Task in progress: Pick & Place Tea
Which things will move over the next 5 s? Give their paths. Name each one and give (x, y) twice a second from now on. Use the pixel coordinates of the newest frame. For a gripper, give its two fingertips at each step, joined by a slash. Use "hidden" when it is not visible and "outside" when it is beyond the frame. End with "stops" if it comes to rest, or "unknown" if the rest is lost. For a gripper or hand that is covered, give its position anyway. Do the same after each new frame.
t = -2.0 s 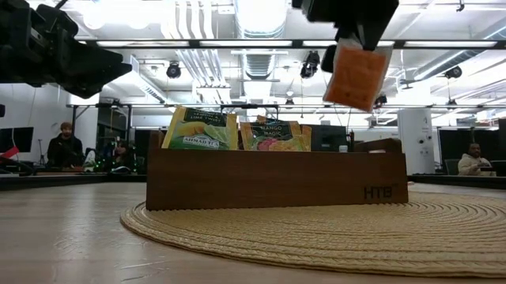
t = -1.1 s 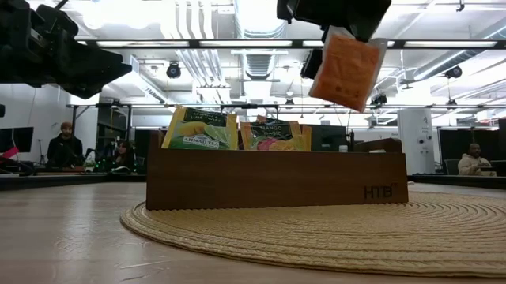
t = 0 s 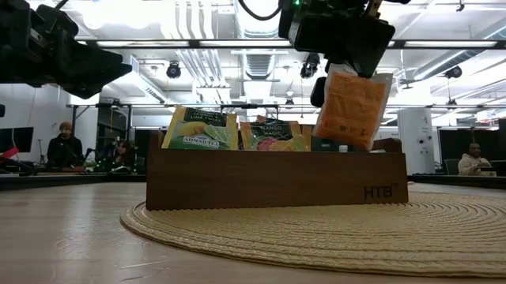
orange tea packet: (352, 108) (352, 109) (352, 109) (352, 109) (346, 147) (345, 156) (345, 156) (345, 156) (343, 158) (339, 162) (337, 162)
robot's right gripper: (362, 75)/(362, 75) (361, 76)/(361, 76) (360, 76)/(360, 76) (360, 76)/(360, 76) (364, 67)/(356, 85) (362, 64)/(353, 86) (350, 38)/(341, 57) (350, 83)/(348, 86) (347, 140)/(347, 140) (328, 130)/(328, 130) (346, 108)/(346, 108)

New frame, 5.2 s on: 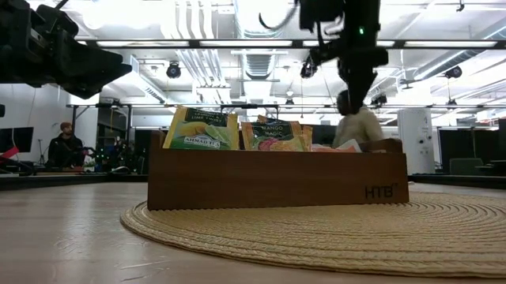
orange tea packet: hidden hidden hidden hidden hidden hidden (374, 127) (348, 118) (330, 119) (333, 143) (335, 148)
robot's right gripper: (353, 113)/(353, 113) (383, 136)/(383, 136) (377, 159)/(382, 157) (386, 181)/(393, 177) (399, 185)/(400, 185) (407, 165)/(407, 165) (386, 132)/(386, 132) (353, 110)/(353, 110) (351, 127)/(351, 127) (357, 150)/(357, 150) (362, 151)/(361, 151)

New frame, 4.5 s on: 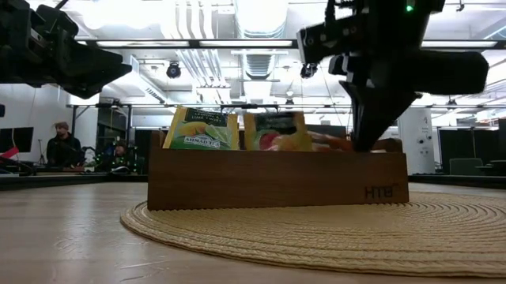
orange tea packet: (333, 143) (335, 148) (338, 154) (340, 159) (346, 159) (351, 159) (355, 159) (353, 157) (352, 154) (363, 159) (361, 161)
wooden tea box: (278, 174) (278, 174) (278, 174) (278, 174) (282, 174) (285, 174) (290, 174) (296, 174) stops
lemon and lime tea packet: (200, 142) (200, 142) (200, 142) (200, 142) (199, 142) (198, 142) (204, 142) (213, 142) stops
mango tea packet: (277, 144) (278, 144) (278, 143) (278, 142) (279, 141) (280, 140) (285, 140) (293, 140) stops
robot's right gripper: (357, 150)/(357, 150) (362, 151)/(361, 151) (365, 155)/(358, 150) (350, 113)/(340, 111) (345, 139)/(335, 141) (365, 141)/(358, 144) (363, 142)/(363, 142) (359, 142)/(359, 142) (372, 138)/(372, 138) (371, 139)/(370, 139) (380, 127)/(364, 131)

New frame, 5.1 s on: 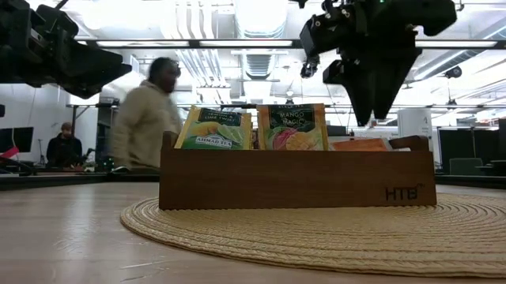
orange tea packet: hidden hidden hidden hidden hidden hidden hidden hidden (334, 100) (343, 97) (352, 98)
robot's right gripper: (379, 119)/(363, 124) (355, 118)/(351, 117) (376, 158)/(373, 155) (373, 165)/(372, 162) (370, 182)/(370, 180) (372, 185)/(372, 185) (364, 157)/(364, 157) (353, 112)/(353, 112) (354, 75)/(354, 75) (366, 42)/(366, 42) (364, 74)/(364, 74)

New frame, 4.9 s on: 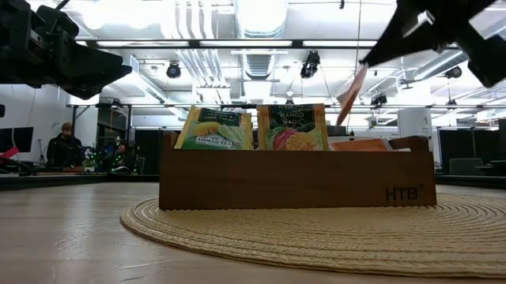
orange tea packet: (361, 162) (361, 162) (361, 162) (361, 162) (361, 162) (361, 162) (361, 162) (360, 160) (353, 152) (355, 142) (360, 126)
orange tea packet: (351, 95) (355, 109) (359, 124) (361, 139) (361, 155) (361, 155) (361, 155) (359, 154) (356, 148) (359, 138) (364, 119)
lemon and lime tea packet: (213, 142) (213, 142) (213, 142) (213, 142) (213, 142) (213, 142) (213, 142) (211, 142) (201, 141) stops
robot's right gripper: (363, 64)/(363, 64) (372, 90)/(372, 90) (383, 100)/(383, 100) (384, 107)/(375, 98) (377, 80)/(360, 68) (363, 109)/(351, 111) (365, 128)/(351, 134) (364, 151)/(350, 154) (353, 138)/(347, 141) (360, 139)/(359, 139) (362, 113)/(362, 113)

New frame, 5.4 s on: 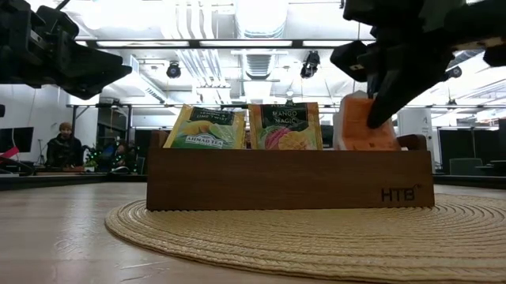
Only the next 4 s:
orange tea packet: (364, 134) (348, 146) (358, 151) (354, 156) (348, 156) (339, 160) stops
orange tea packet: (369, 129) (350, 143) (362, 148) (356, 154) (351, 154) (340, 161) stops
lemon and lime tea packet: (203, 141) (211, 141) (212, 141) (213, 141) stops
robot's right gripper: (367, 126)/(367, 126) (341, 134)/(341, 134) (365, 146)/(365, 145) (354, 154)/(354, 154) (355, 156)/(350, 155) (340, 123)/(327, 120) (316, 122)/(314, 116) (319, 125)/(328, 122) (316, 126)/(326, 127)

